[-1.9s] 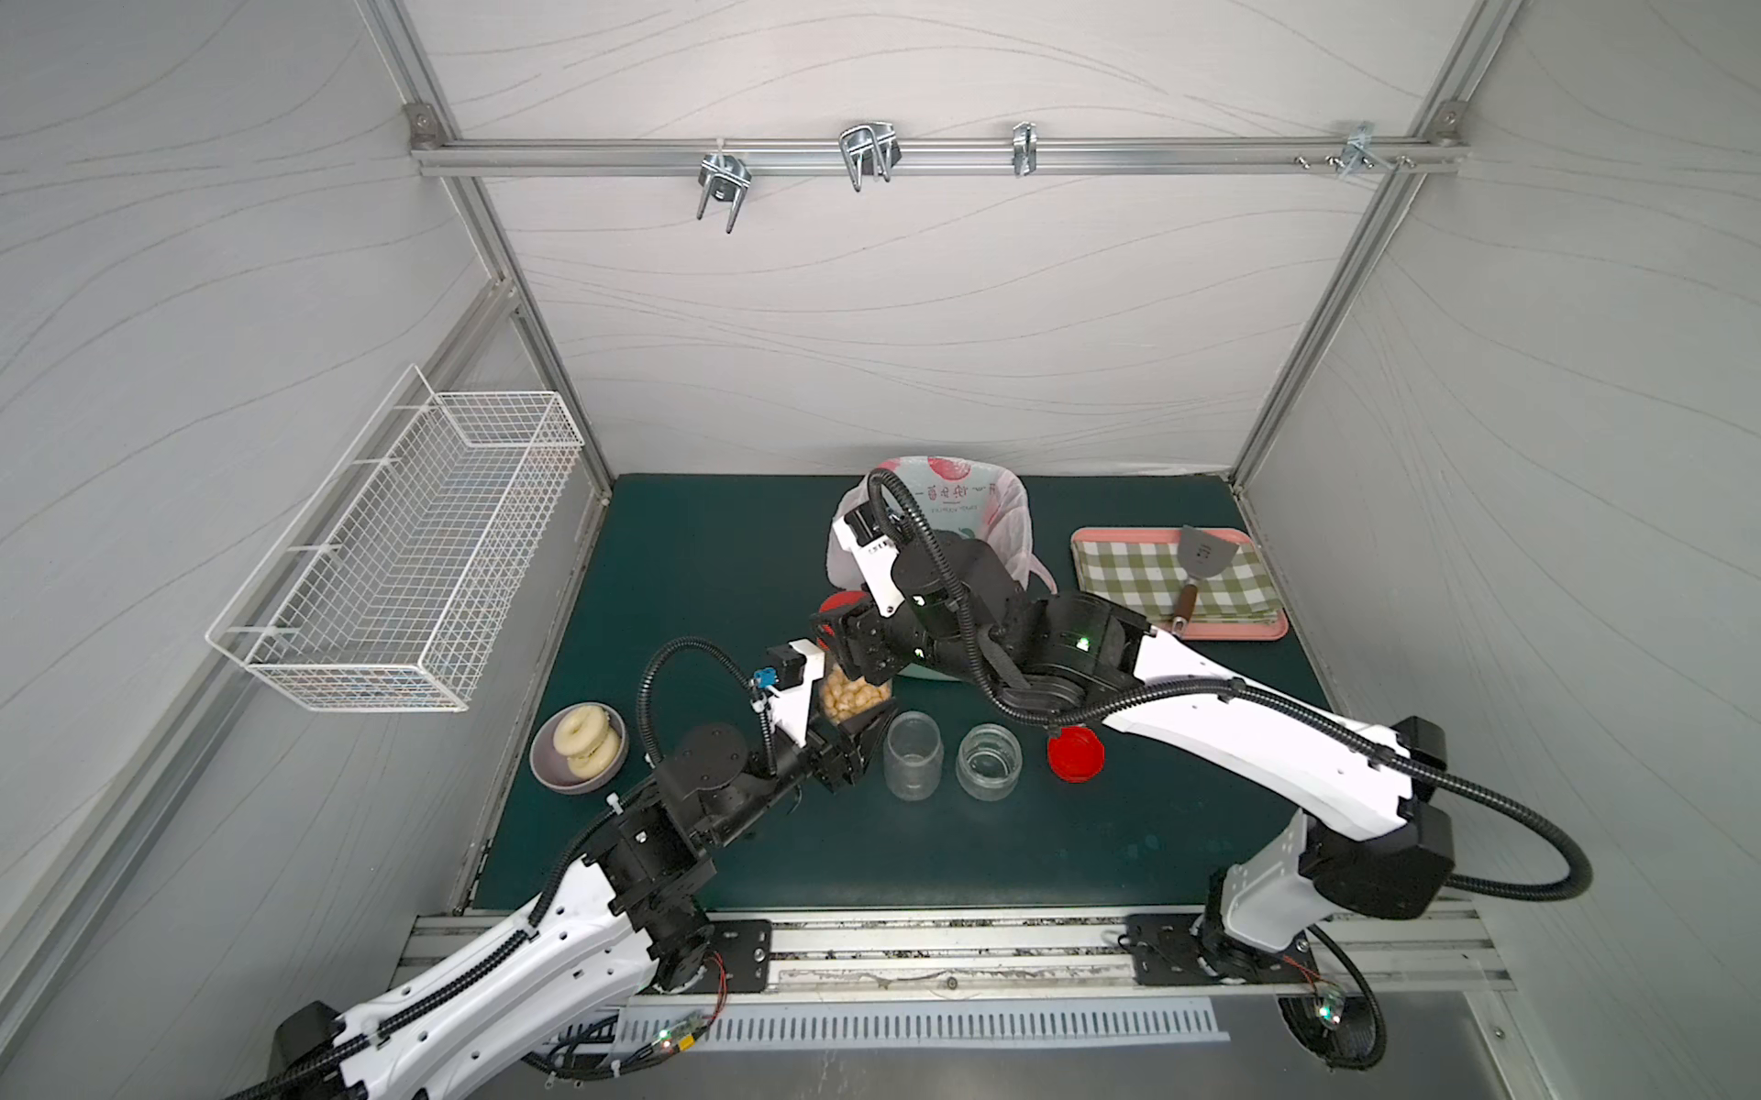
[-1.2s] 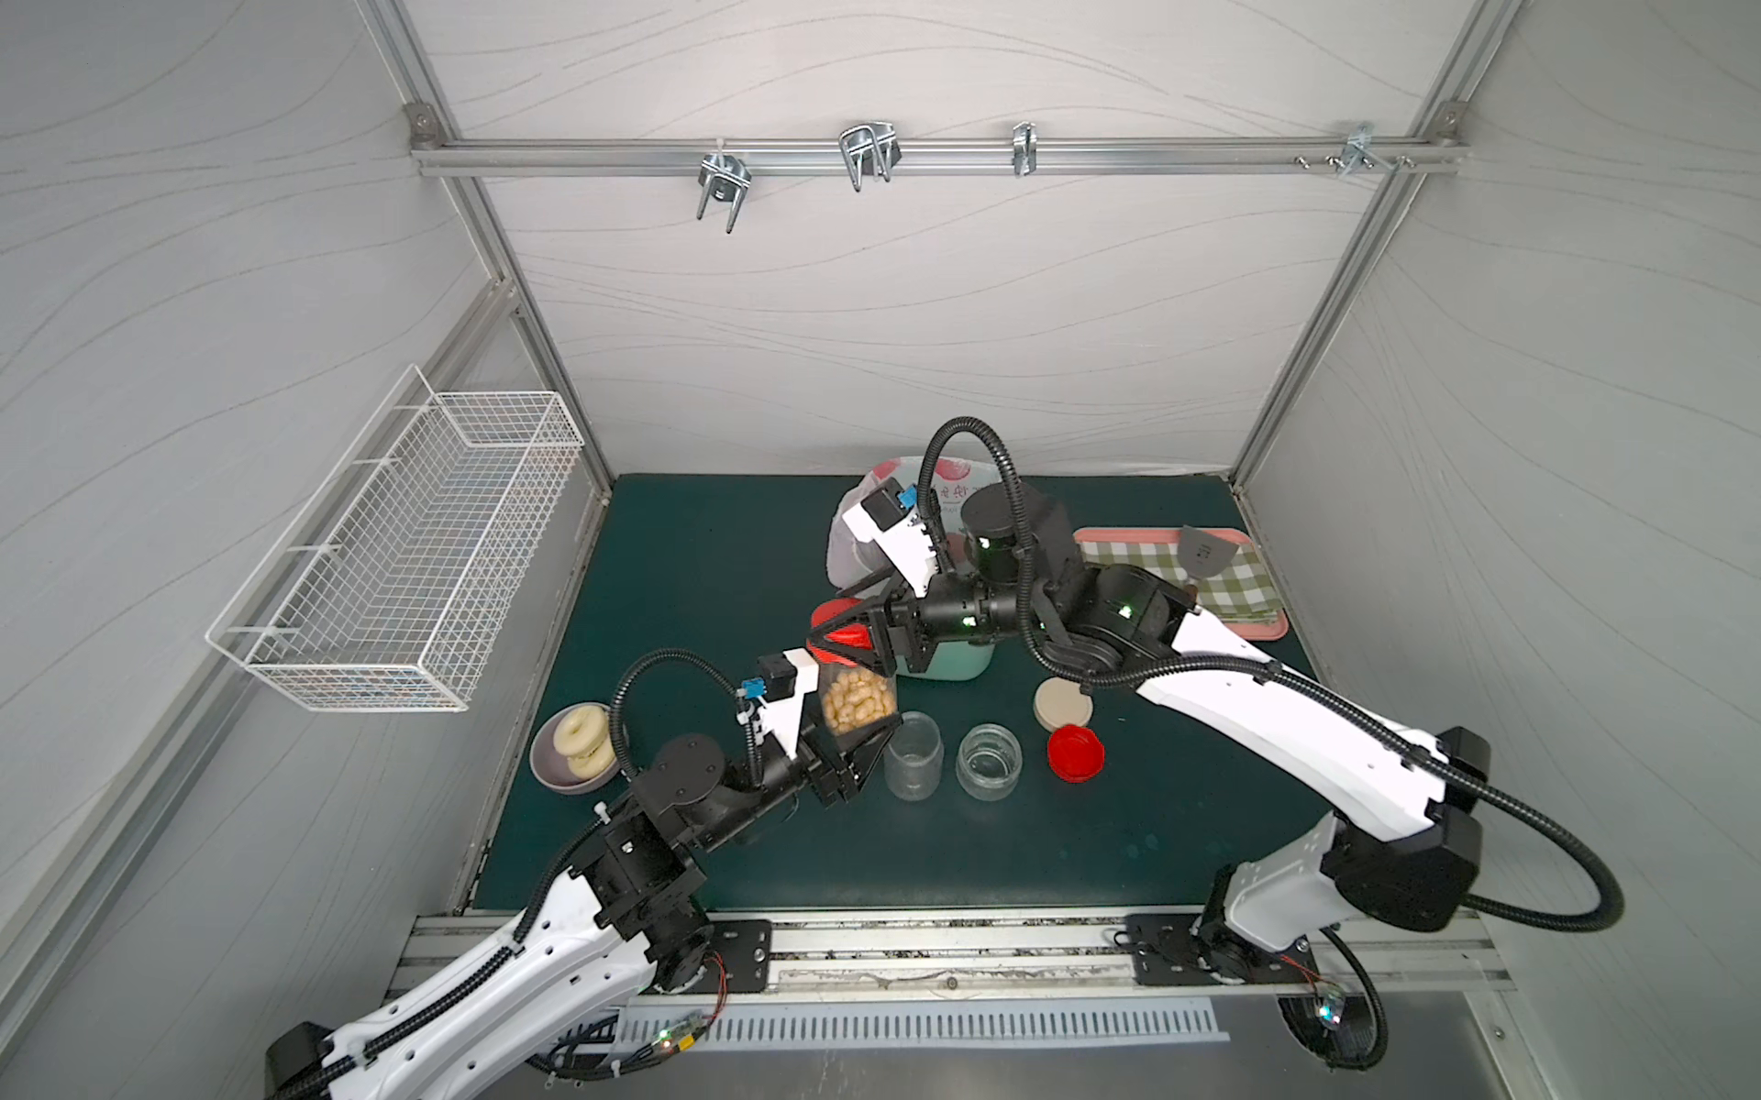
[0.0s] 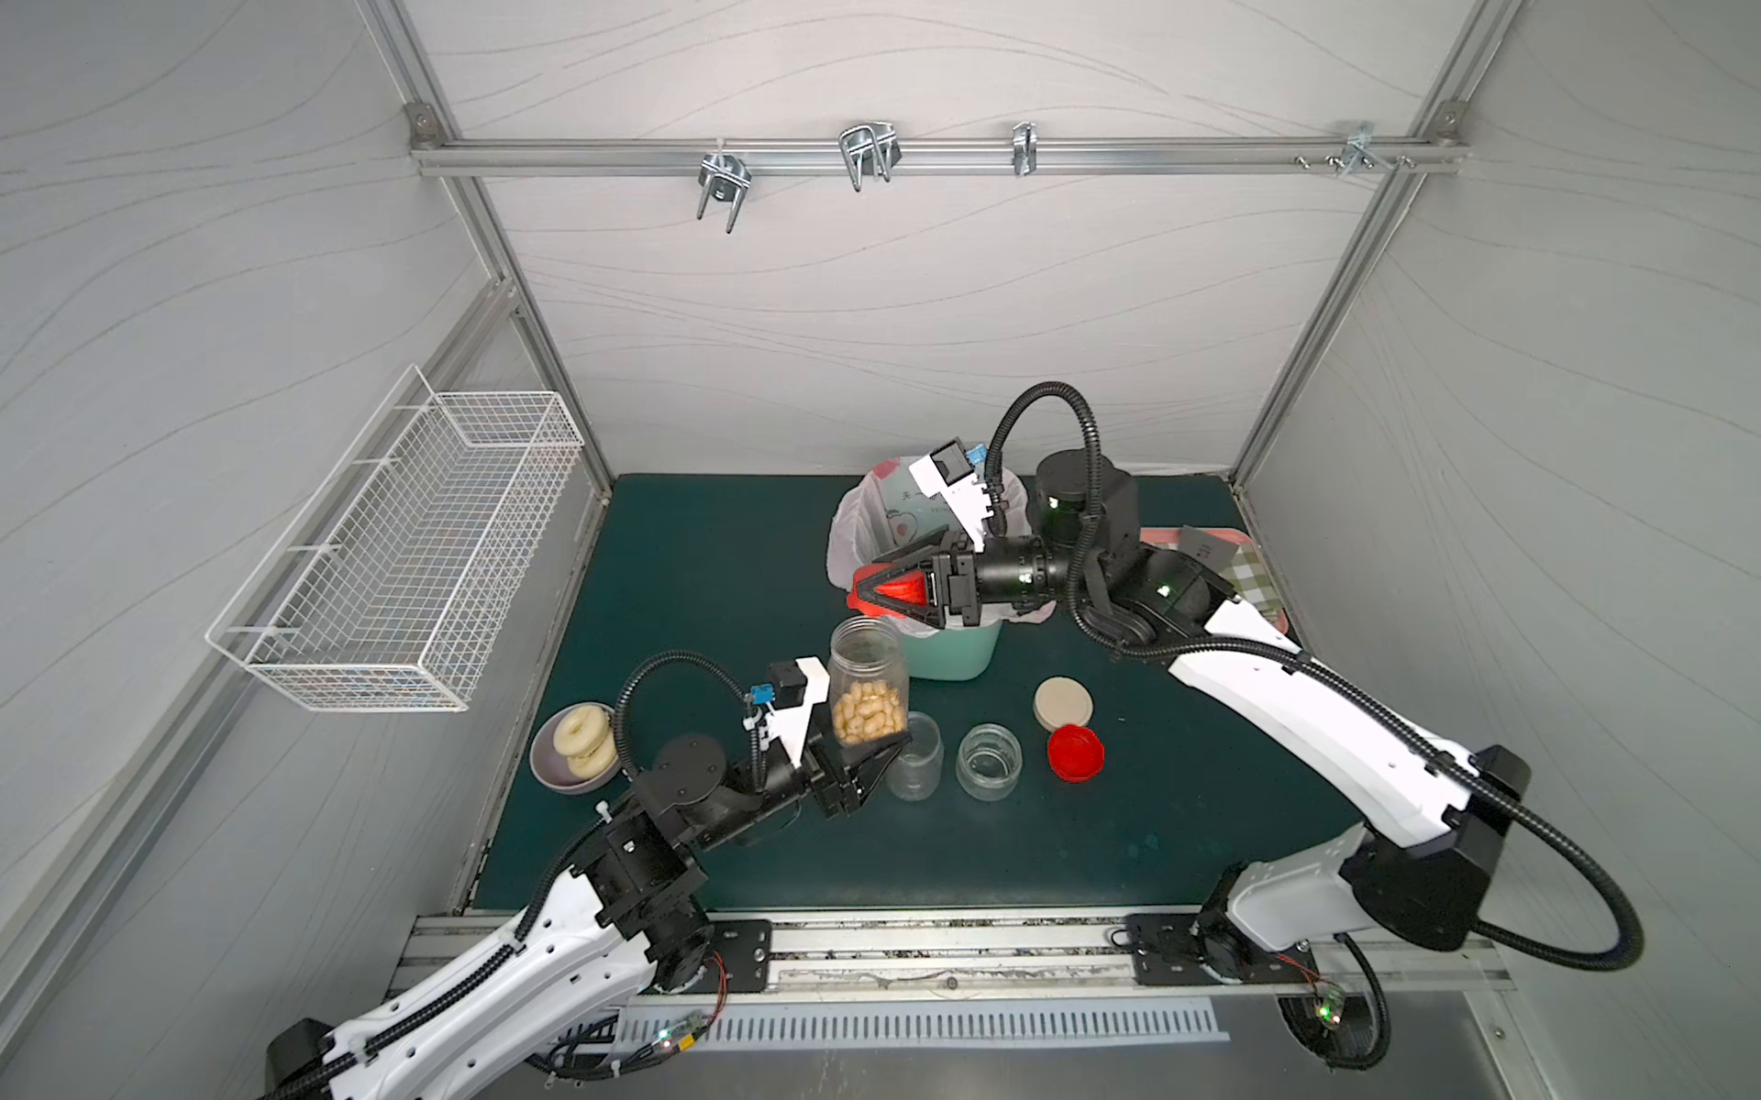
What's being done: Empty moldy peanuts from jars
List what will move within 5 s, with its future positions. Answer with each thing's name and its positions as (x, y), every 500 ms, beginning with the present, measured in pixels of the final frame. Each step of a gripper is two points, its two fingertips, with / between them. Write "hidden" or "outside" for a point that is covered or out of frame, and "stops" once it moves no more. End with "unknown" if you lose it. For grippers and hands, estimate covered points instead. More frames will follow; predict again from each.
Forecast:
clear peanut jar: (867, 682) (864, 682) (846, 677) stops
red jar lid: (889, 591) (935, 561) (1023, 611) (1103, 663) (1134, 702) hidden hidden hidden hidden hidden hidden
left gripper: (834, 701)/(911, 731) (831, 698)/(905, 729) (814, 694)/(888, 720) stops
right gripper: (856, 591)/(878, 561) (903, 555)/(930, 531) (991, 607)/(1023, 586) (1074, 660)/(1113, 643) (1109, 700)/(1150, 688) (1099, 720)/(1145, 705) (1090, 725)/(1138, 707) (1085, 725)/(1136, 705) (1083, 722)/(1134, 703) (1081, 719)/(1134, 700) (1078, 713)/(1125, 690)

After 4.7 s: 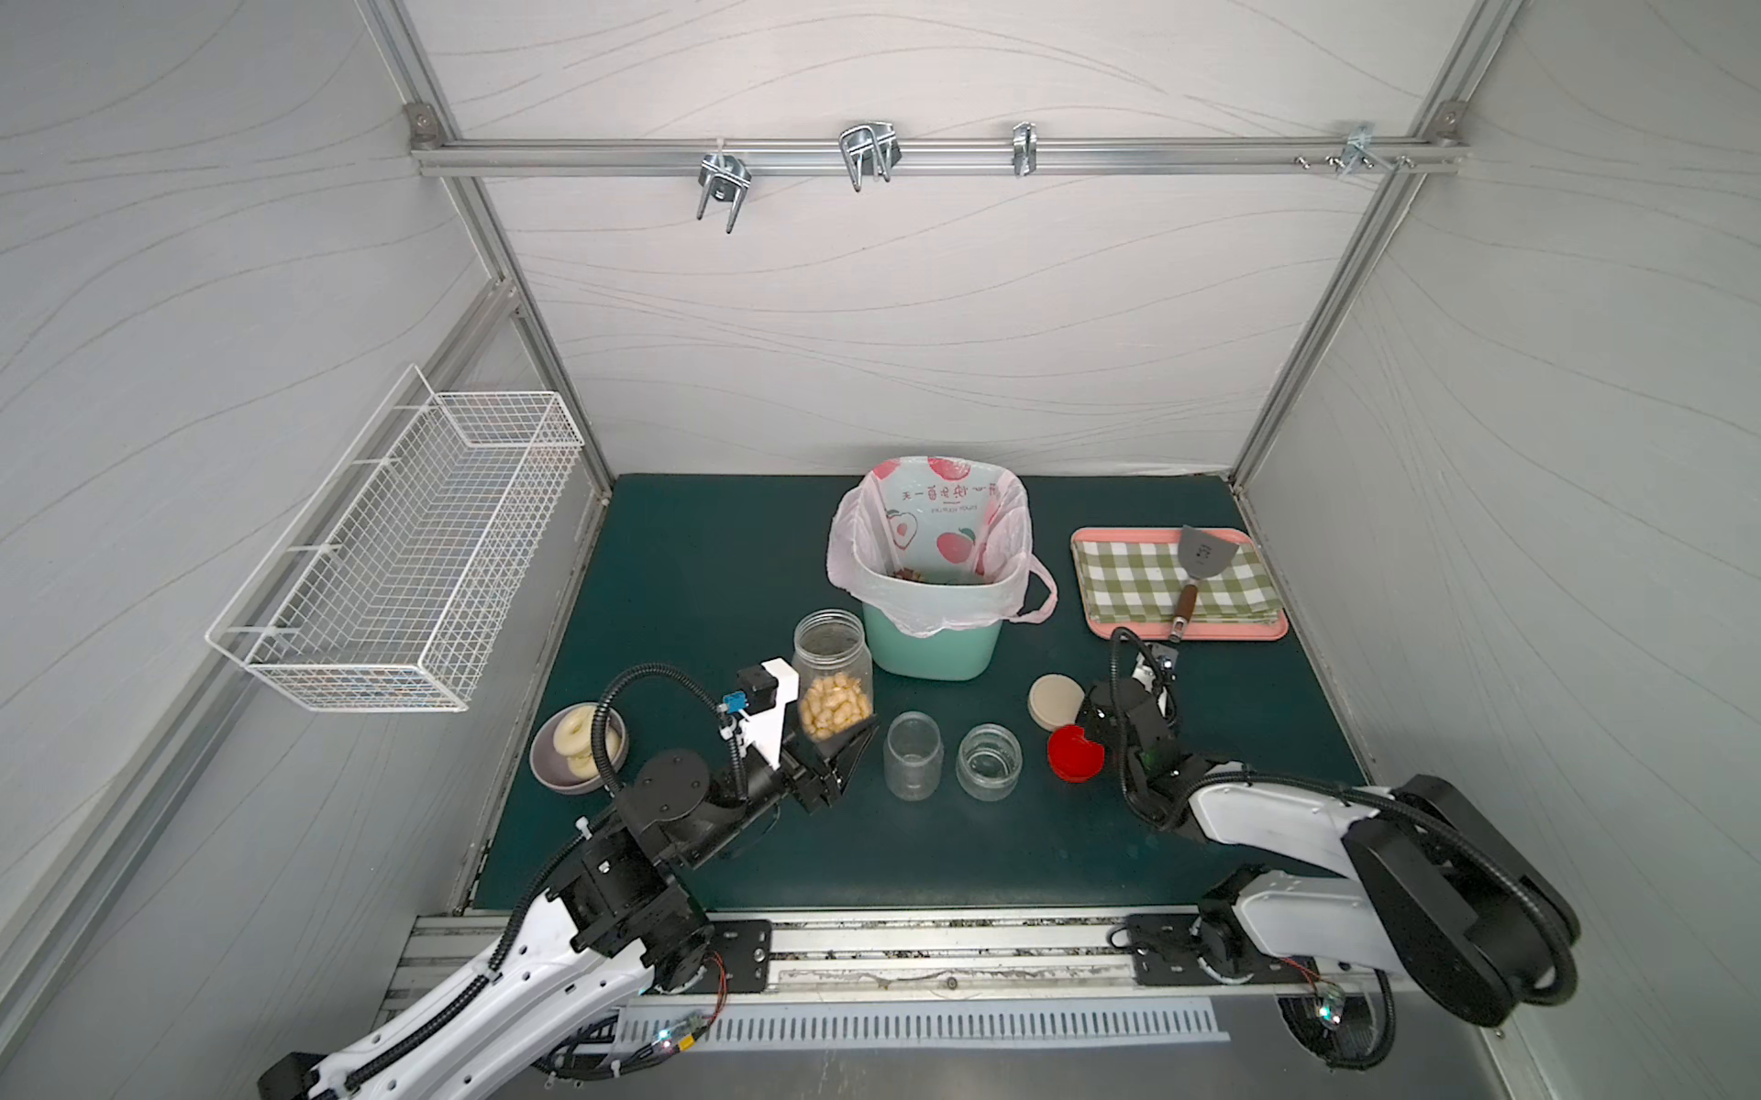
clear peanut jar: (834, 676) (834, 676) (834, 676) (841, 679) (858, 680) (871, 684) stops
left gripper: (803, 693)/(875, 718) (803, 693)/(875, 718) (803, 693)/(875, 718) (810, 695)/(882, 722) (825, 699)/(900, 728) (839, 703)/(916, 738) (847, 709)/(927, 751) stops
right gripper: (1081, 718)/(1134, 698) (1076, 709)/(1120, 685) (1070, 696)/(1081, 660) (1050, 700)/(1042, 655) (1029, 706)/(1009, 659) (969, 701)/(975, 648) (898, 692)/(899, 628) (875, 703)/(884, 645) (852, 714)/(868, 663) (832, 723)/(855, 676) (826, 721)/(850, 676)

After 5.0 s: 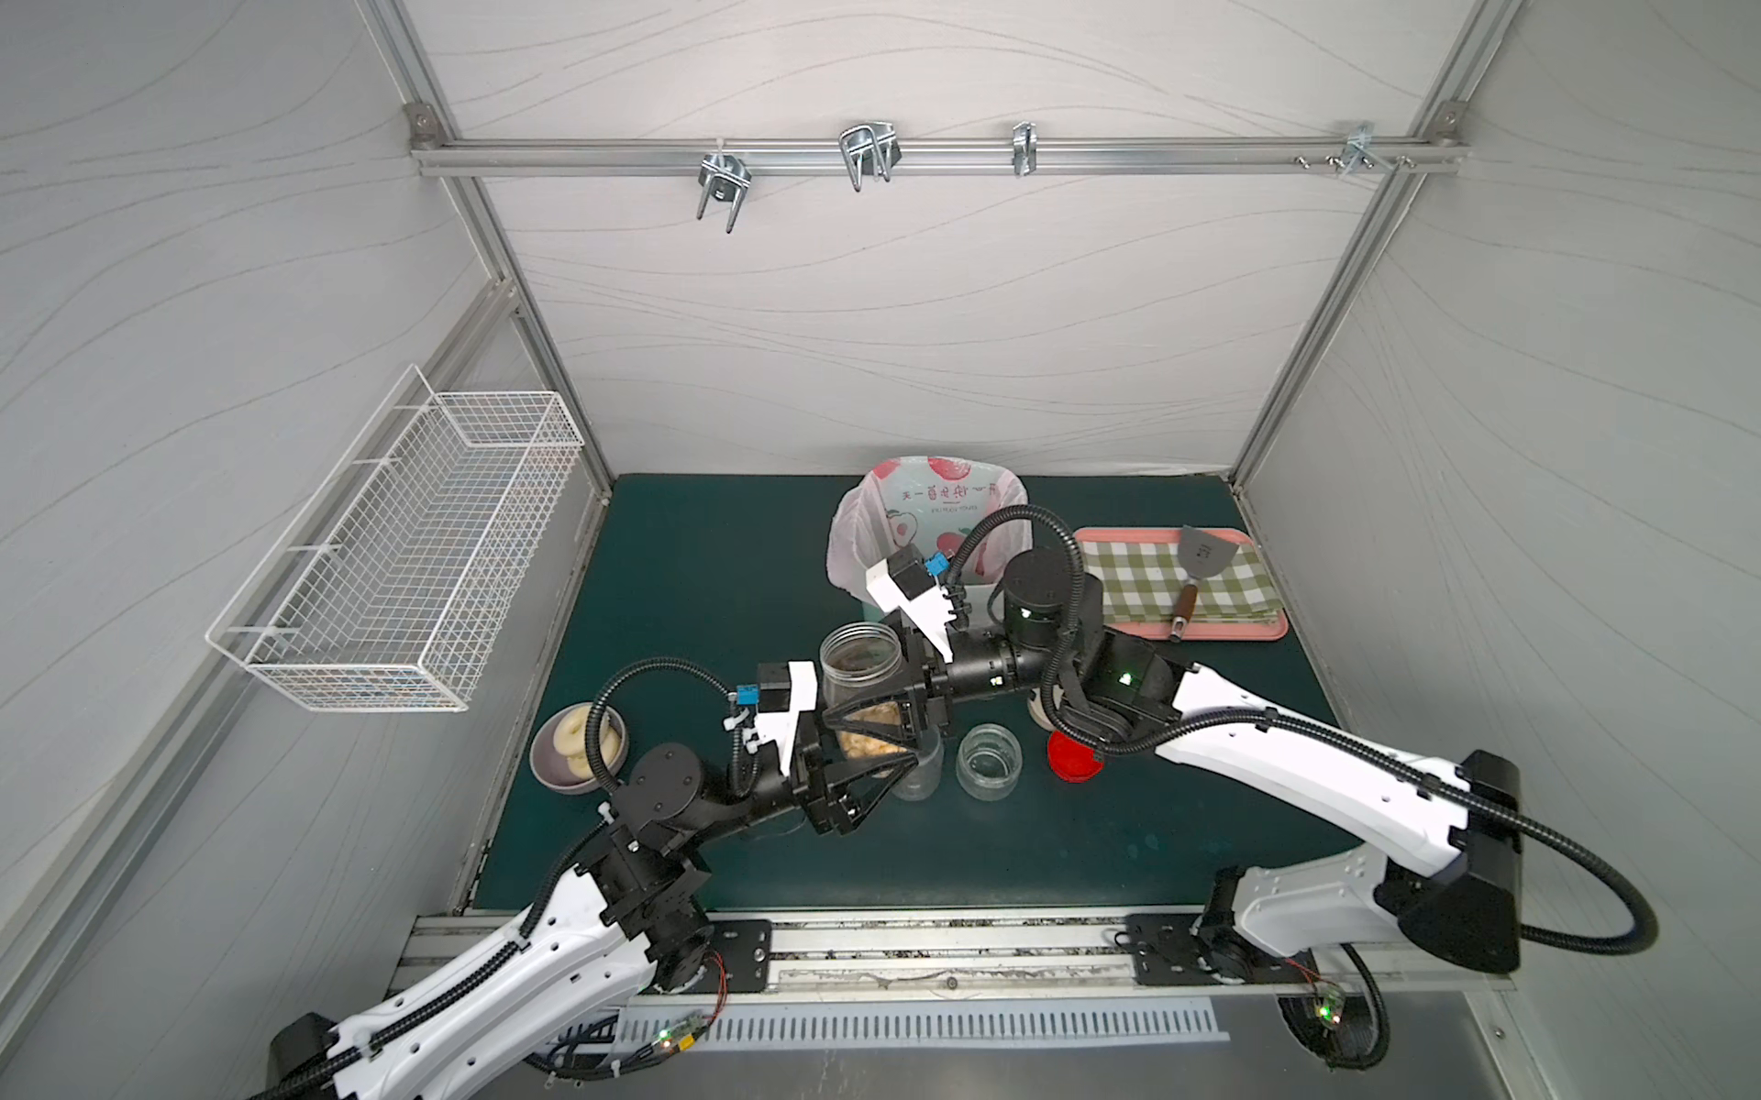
clear peanut jar: (864, 693) (889, 685) (953, 654) (999, 615) (1018, 558) (1023, 532) (1021, 524) (1019, 517) (1012, 510) (1003, 504) (999, 498)
left gripper: (839, 709)/(919, 756) (841, 698)/(909, 750) (838, 684)/(893, 728) (829, 673)/(876, 707) (812, 671)/(863, 700) (805, 672)/(857, 695) stops
right gripper: (826, 720)/(850, 676) (849, 703)/(884, 669) (907, 659)/(961, 639) (956, 609)/(1018, 601) (982, 554)/(1039, 543) (983, 542)/(1032, 511) (988, 543)/(1022, 501) (992, 544)/(1013, 490) (992, 541)/(1003, 482) (991, 537)/(992, 474) (991, 531)/(986, 468)

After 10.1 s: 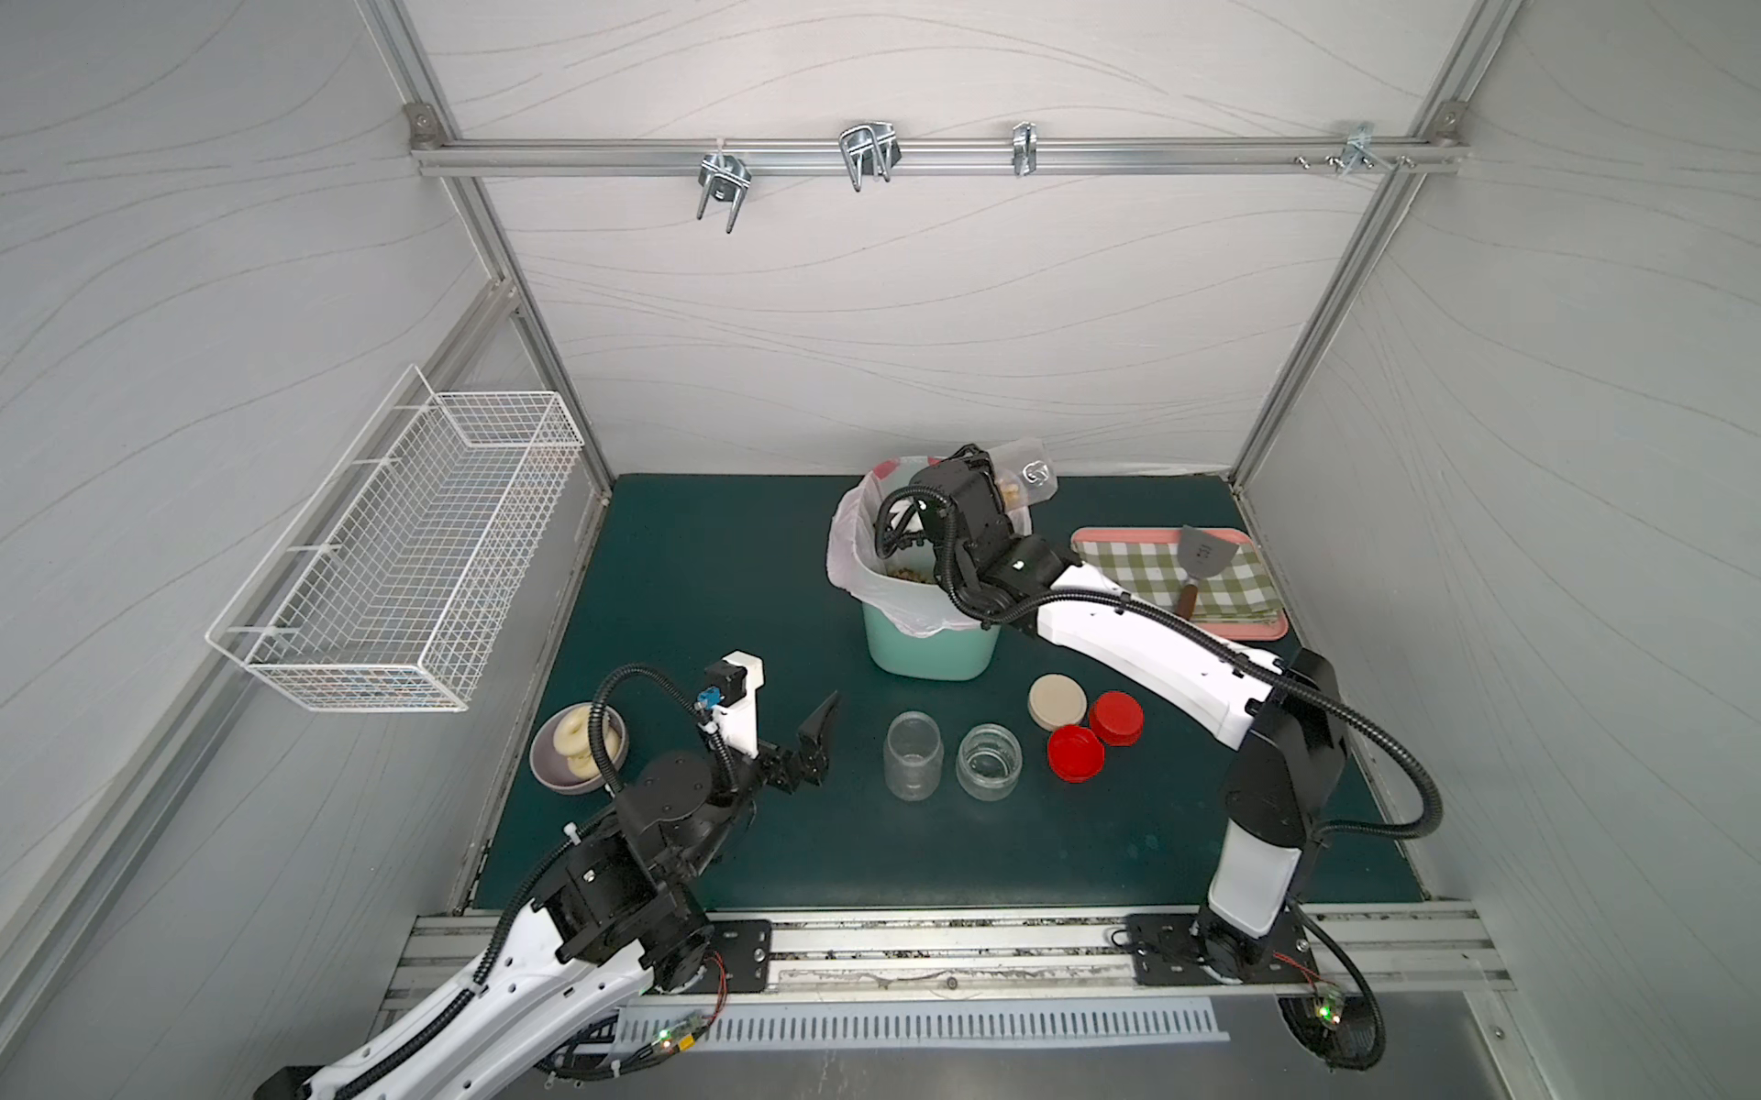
clear peanut jar: (1004, 487) (1007, 487) (1007, 487) (1006, 488) (1004, 489) (1004, 488) (1008, 483) (1028, 489) (1043, 525) (1048, 576) (1054, 627)
right gripper: (1001, 520)/(980, 459) (1004, 520)/(980, 459) (1004, 520)/(980, 460) (1004, 521)/(977, 463) (1004, 522)/(974, 465) (1006, 521)/(972, 465) (1007, 516)/(981, 458) (1020, 522)/(1013, 460) (1028, 554)/(1039, 498) (1026, 597)/(1056, 554) (1024, 641)/(1073, 611)

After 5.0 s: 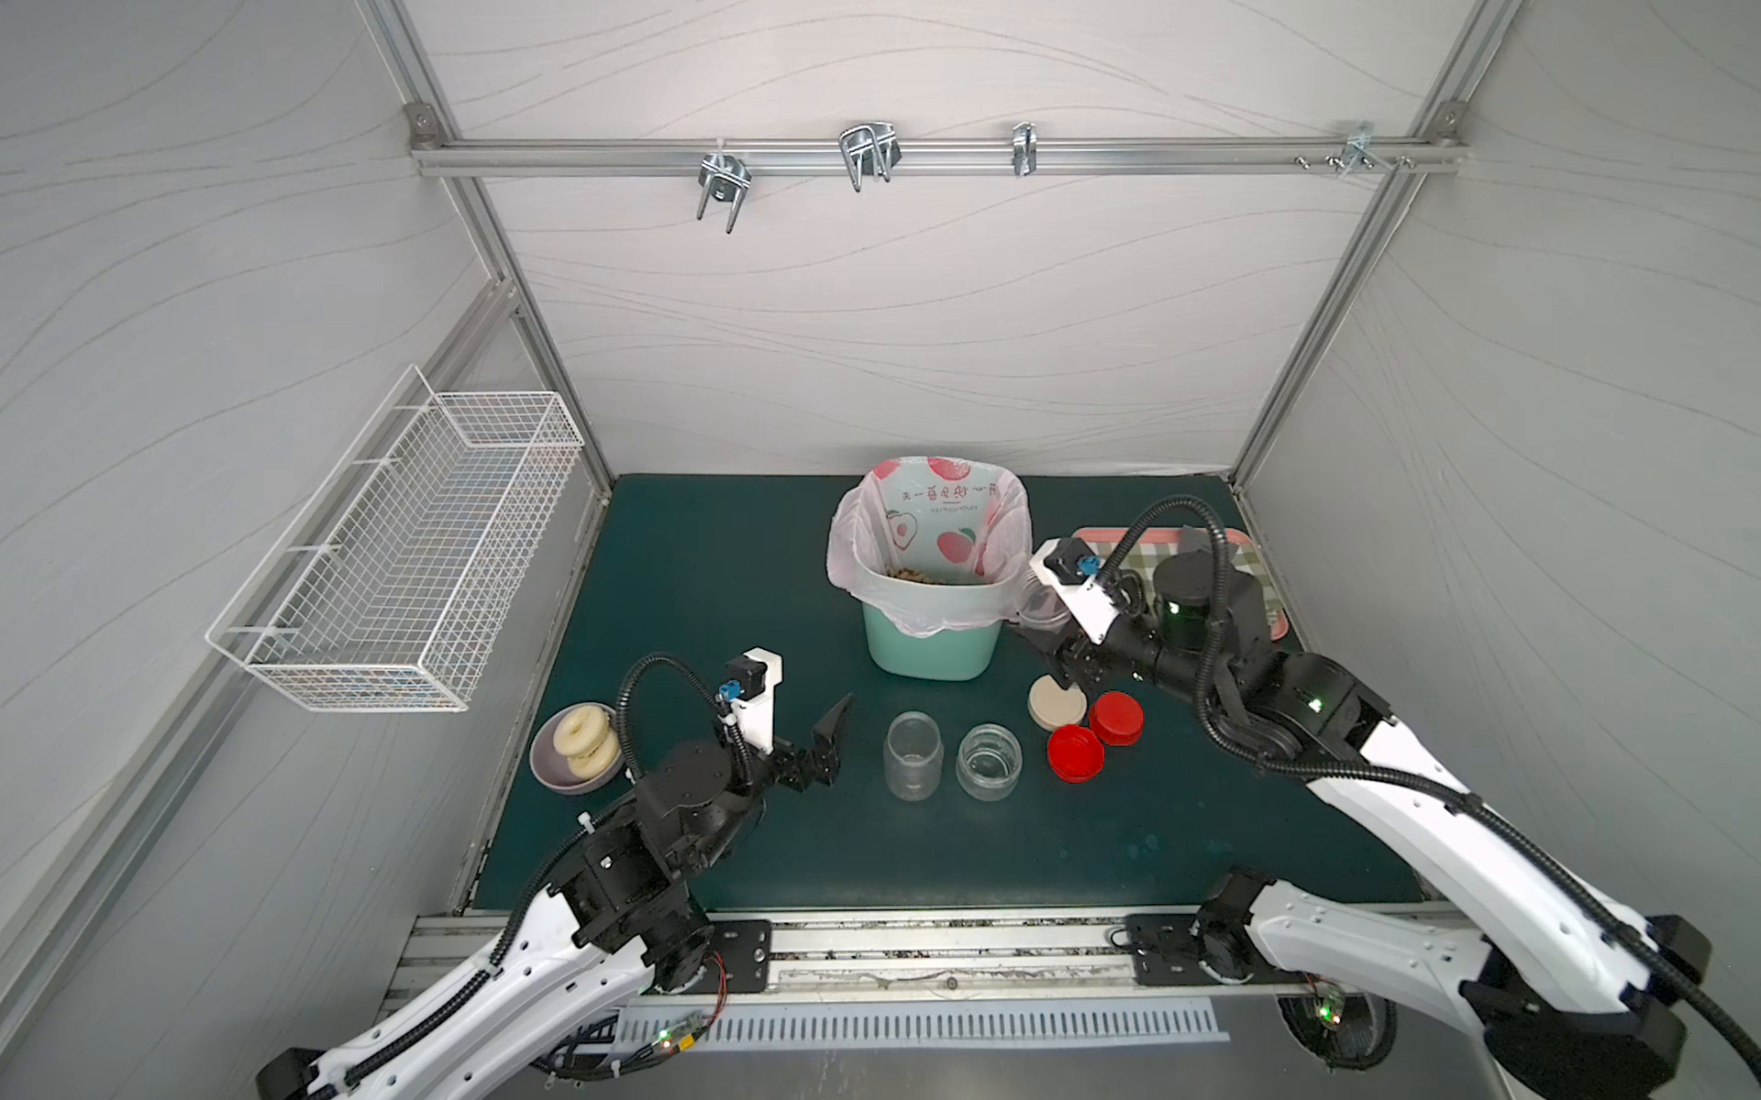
clear peanut jar: (1054, 627) (1044, 689) (1034, 723) (1025, 716) (1016, 710) (1003, 703) (992, 698) (990, 697) (987, 696) (969, 690) (927, 676)
left gripper: (801, 676)/(850, 696) (851, 676)/(886, 679) (901, 673)/(927, 672) (953, 664)/(975, 683) (977, 658)/(998, 685) (987, 657)/(997, 691) (988, 660)/(981, 702) (980, 659)/(971, 704) (973, 658)/(961, 706) (955, 654)/(940, 705) (920, 645)/(902, 700)
right gripper: (1024, 641)/(1073, 611) (1013, 708)/(1068, 683) (1004, 745)/(1061, 723) (995, 738)/(1050, 714) (987, 730)/(1041, 703) (978, 725)/(1028, 694) (972, 722)/(1018, 686) (975, 727)/(1018, 682) (978, 731)/(1018, 679) (984, 734)/(1024, 679) (994, 734)/(1040, 686)

